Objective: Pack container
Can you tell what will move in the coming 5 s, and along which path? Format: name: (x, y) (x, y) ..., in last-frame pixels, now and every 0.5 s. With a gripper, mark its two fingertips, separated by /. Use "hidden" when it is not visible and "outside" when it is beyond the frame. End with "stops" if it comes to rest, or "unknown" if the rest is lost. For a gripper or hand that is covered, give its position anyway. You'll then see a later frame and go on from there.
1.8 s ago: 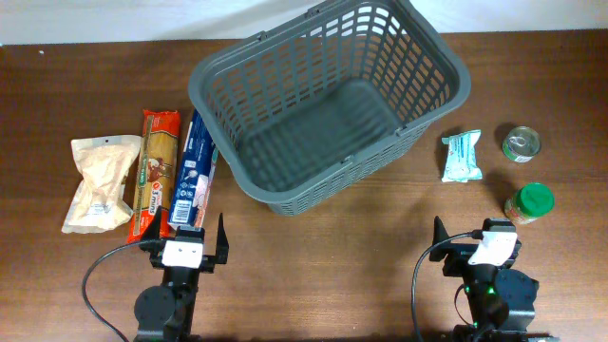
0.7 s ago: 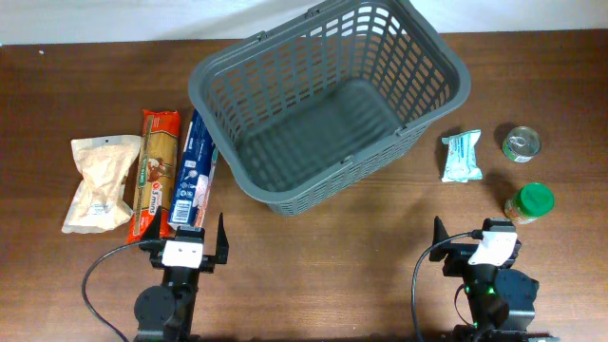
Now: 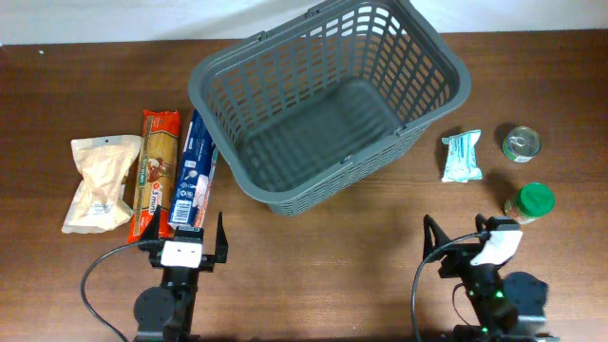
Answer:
grey plastic basket: (329, 106) (329, 106) (329, 106) (329, 106) (329, 106) (328, 105) (333, 76) (335, 74) stops
robot's left gripper: (163, 211)/(216, 215) (101, 225)/(157, 209) (113, 201)/(159, 187) (132, 215)/(174, 201) (133, 216)/(174, 202) (133, 216)/(174, 202) (133, 216)/(174, 202) (133, 216)/(174, 202) (130, 217)/(172, 203) (118, 223)/(161, 207) (130, 217)/(172, 202)
robot's right gripper: (429, 218)/(474, 216) (475, 98)/(538, 98) outside (425, 39)/(463, 42) (420, 54)/(449, 53) (430, 64)/(441, 63) (436, 81)/(443, 82) (440, 91)/(447, 92) (440, 89)/(446, 90) (439, 77)/(453, 79) (430, 53)/(466, 55)

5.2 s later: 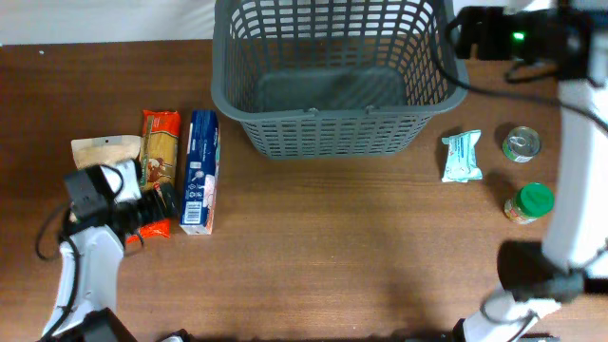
blue tissue multipack: (200, 172) (200, 172) (200, 172) (200, 172) (198, 170) (137, 89) hidden hidden (333, 53) (333, 71) (333, 78)
robot's left gripper: (138, 205)/(177, 191) (110, 137)/(162, 136) (166, 158)/(214, 166) (180, 177)/(213, 181) (199, 177)/(202, 177) (141, 91)/(147, 91) outside (316, 3)/(317, 11) (321, 55)/(322, 61) (310, 16)/(332, 58) outside/(215, 27)
robot's right gripper: (454, 31)/(508, 30) (573, 29)/outside (594, 32)/outside stops

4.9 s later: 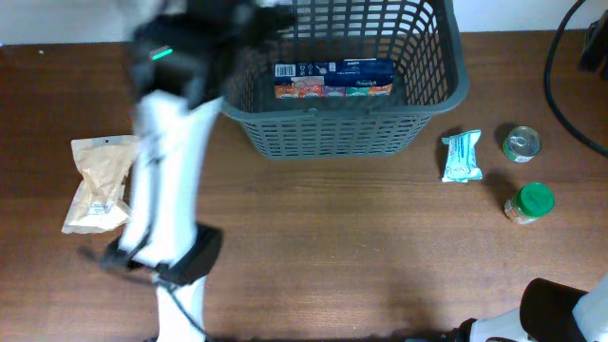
orange spaghetti packet: (155, 175) (155, 175) (155, 175) (154, 174) (153, 173) hidden (309, 6) (323, 63) (332, 88) (331, 107) (331, 107)
robot's left gripper: outside/(265, 14) (108, 98)/(154, 102) (143, 159)/(178, 158) (154, 167)/(170, 166) (161, 163)/(163, 163) (132, 15)/(135, 16) outside (331, 69)/(331, 71) (339, 80)/(340, 92) (318, 29)/(334, 67) (45, 40)/(95, 51)

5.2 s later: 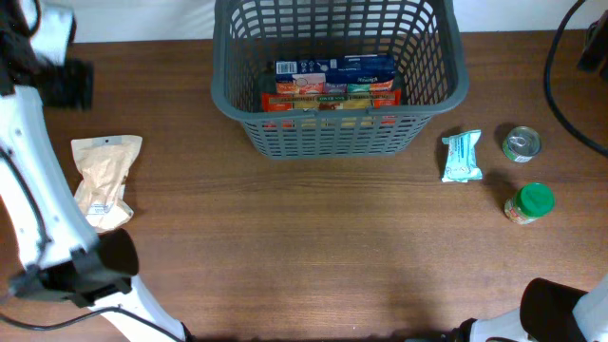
beige pouch of grains: (102, 184) (102, 184) (102, 184) (103, 173) (88, 123) (148, 12) (381, 35) (377, 102) (366, 110) (359, 116) (359, 116)
robot's left gripper: (45, 100)/(89, 103) (78, 182)/(122, 174) (88, 185)/(127, 178) (110, 181)/(111, 181) (91, 129)/(91, 129) outside (352, 30)/(352, 30) (378, 95)/(378, 97) (347, 37)/(370, 82) outside (56, 48)/(125, 47)
robot's right gripper: (594, 32)/outside (594, 32)/outside (594, 32)/outside (594, 32)/outside (594, 32)/outside (594, 32)/outside (594, 32)/outside (594, 32)/outside (594, 32)/outside (595, 30)/outside (577, 54)/outside

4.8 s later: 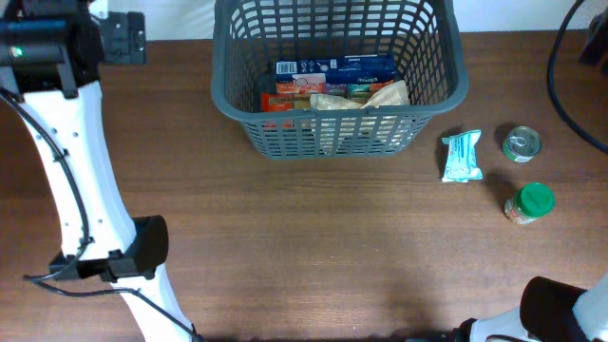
green-lidded jar: (529, 203) (529, 203) (529, 203) (529, 203) (529, 203) (529, 203) (529, 204) (528, 206) (527, 207) (557, 146) (472, 67)
robot's right gripper: (596, 27)/outside (526, 132)/(581, 151) (530, 166)/(575, 192) (506, 190)/(546, 214) (511, 192)/(545, 213) (516, 195)/(550, 216) (513, 199)/(546, 221) (515, 195)/(547, 216) (519, 198)/(542, 214) (549, 135)/(572, 153) (460, 58)/(494, 53)

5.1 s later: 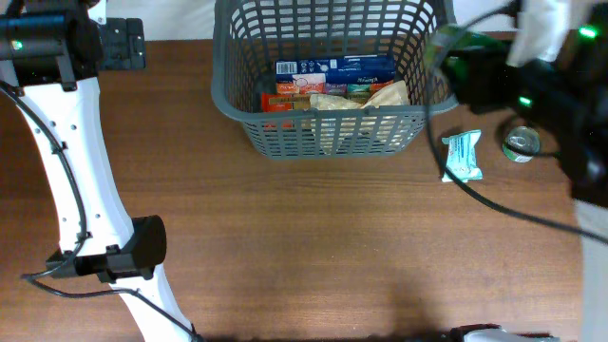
green-lidded jar: (448, 51) (374, 59) (382, 95) (387, 108) stops
small tin can: (522, 144) hidden (522, 144) hidden hidden (522, 144) (522, 144) (522, 144) (518, 144) (537, 118) hidden
robot's right gripper: (434, 56)/(466, 49) (367, 57)/(392, 49) (372, 94)/(396, 88) (394, 20)/(448, 6) (579, 33)/outside (519, 104)/(563, 123) (514, 126)/(555, 145) (501, 134)/(540, 152) (506, 139)/(527, 149) (512, 132)/(534, 143) (515, 8)/(554, 12)

